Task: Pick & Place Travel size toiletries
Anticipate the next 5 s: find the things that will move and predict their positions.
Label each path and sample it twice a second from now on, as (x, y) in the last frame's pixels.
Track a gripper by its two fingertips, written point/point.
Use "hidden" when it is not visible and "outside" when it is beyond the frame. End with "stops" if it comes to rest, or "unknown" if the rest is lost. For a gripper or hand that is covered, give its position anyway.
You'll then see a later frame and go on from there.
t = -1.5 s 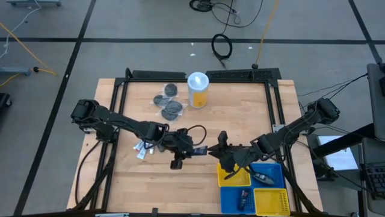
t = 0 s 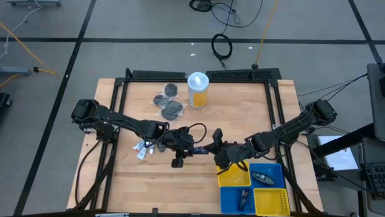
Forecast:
dark navy tube: (200, 151) (202, 149) (214, 163) (231, 187) (236, 193) (238, 197) (231, 200) stops
robot's left gripper: (194, 150)/(193, 155) (194, 147)/(193, 156) (192, 138)/(191, 149) (191, 136)/(191, 147) (191, 136)/(191, 147) (191, 136)/(191, 147) (190, 136)/(190, 147) (190, 137)/(190, 147) (168, 129)/(173, 137) (147, 133)/(153, 140) (140, 133)/(146, 140)
robot's right gripper: (204, 147)/(204, 147) (206, 146)/(206, 146) (221, 161)/(221, 161) (238, 183)/(238, 183) (246, 190)/(246, 190) (243, 195)/(243, 194) (242, 195)/(241, 193) (241, 194)/(239, 190) (237, 188)/(235, 184) (231, 177)/(230, 174) (228, 173)/(227, 169)

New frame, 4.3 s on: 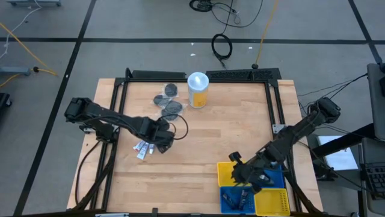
white toothpaste tube: (140, 144) (140, 144) (140, 144) (140, 145) (135, 144) (135, 144) (135, 144) (135, 145) (135, 145) (142, 145) (160, 143)
robot's left gripper: (155, 131)/(161, 139) (142, 133)/(148, 140) (142, 133)/(147, 139) (144, 136)/(145, 137) (144, 136)/(145, 136) (142, 136)/(146, 140) (137, 136)/(141, 142) (139, 139)/(142, 144) (141, 140)/(142, 143) (146, 138)/(147, 141) (166, 137)/(166, 140)
robot's right gripper: (234, 182)/(232, 178) (229, 174)/(227, 170) (228, 173)/(227, 169) (228, 173)/(227, 169) (228, 173)/(227, 169) (228, 173)/(227, 169) (228, 173)/(227, 169) (228, 173)/(226, 170) (228, 173)/(226, 170) (228, 173)/(226, 170) (223, 166)/(221, 163)

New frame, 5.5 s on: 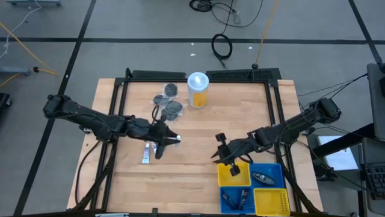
white toothpaste tube: (177, 142) (183, 152) (190, 159) (198, 162) (198, 160) (199, 157) (201, 157) (203, 156) (211, 155) (225, 160) (234, 166)
robot's left gripper: (181, 138)/(181, 141) (183, 150)/(182, 153) (190, 161)/(188, 164) (200, 161)/(198, 164) (200, 161)/(198, 164) (201, 156)/(199, 159) (201, 156)/(200, 159) (204, 148)/(201, 156) (204, 138)/(201, 150) (202, 141)/(199, 152) (201, 141)/(199, 152)
robot's right gripper: (213, 161)/(211, 158) (206, 160)/(204, 157) (205, 161)/(203, 158) (207, 165)/(204, 160) (206, 160)/(202, 152) (203, 162)/(200, 157) (202, 161)/(202, 161) (203, 162)/(203, 162) (212, 160)/(212, 160) (232, 165)/(232, 165) (243, 172)/(243, 172)

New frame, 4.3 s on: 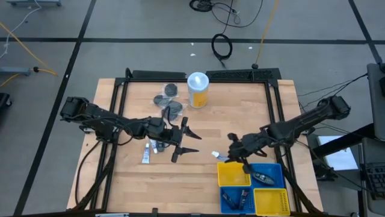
white toothpaste tube: (220, 157) (233, 165) (236, 166) (232, 173) (229, 177) stops
robot's left gripper: (202, 140)/(200, 151) (201, 141)/(199, 152) (201, 142)/(198, 152) (201, 140)/(199, 151) (198, 137)/(199, 146) (184, 141)/(188, 146) (170, 147)/(176, 151) (154, 149)/(162, 151) (143, 146)/(152, 148) (139, 144)/(148, 146) (141, 142)/(150, 144)
robot's right gripper: (225, 161)/(225, 161) (241, 171)/(241, 171) (244, 173)/(244, 173) (242, 175)/(242, 173) (239, 174)/(238, 170) (232, 167)/(230, 163) (229, 162)/(228, 158) stops

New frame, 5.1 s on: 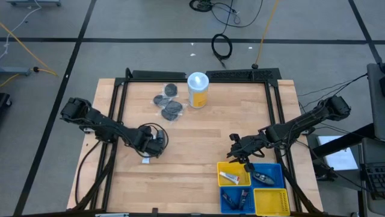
white toothpaste tube: (146, 154) (146, 154) (145, 154) (145, 154) hidden (198, 145) (203, 148) (213, 154) (215, 154) stops
robot's left gripper: (141, 143)/(150, 144) (143, 144)/(150, 145) (146, 144)/(147, 144) (147, 142)/(148, 143) (164, 132)/(165, 133) (196, 135)/(197, 136) (210, 144)/(210, 146) (217, 154)/(217, 156) (219, 154)/(218, 155) (220, 152)/(219, 153) (220, 150)/(219, 152)
robot's right gripper: (229, 162)/(227, 158) (229, 162)/(227, 158) (229, 162)/(227, 158) (229, 162)/(227, 158) (227, 159)/(226, 155) (223, 160)/(222, 156) (219, 159)/(217, 155) (217, 158)/(214, 152) (216, 158)/(213, 149) (216, 156)/(213, 150) (214, 153)/(214, 152)

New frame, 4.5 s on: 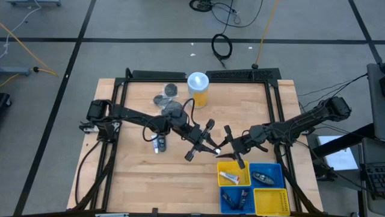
white toothpaste tube: (216, 152) (216, 151) (217, 151) (219, 153) (223, 157) (227, 163) (229, 167) (232, 171) stops
robot's left gripper: (220, 152)/(219, 153) (220, 150)/(219, 152) (222, 145)/(219, 149) (220, 134)/(216, 143) (208, 133)/(207, 141) (200, 132)/(201, 140) (197, 134)/(198, 141) (197, 134)/(198, 141) (197, 134)/(198, 141) (197, 134)/(198, 141) (181, 130)/(185, 136)
robot's right gripper: (216, 156)/(213, 150) (214, 153)/(214, 152) (215, 153)/(215, 153) (216, 154)/(216, 154) (225, 158)/(225, 158) (231, 168)/(231, 168) (235, 172)/(235, 172) (239, 175)/(239, 175) (240, 175)/(239, 173) (239, 177)/(237, 172) (232, 167)/(231, 162)

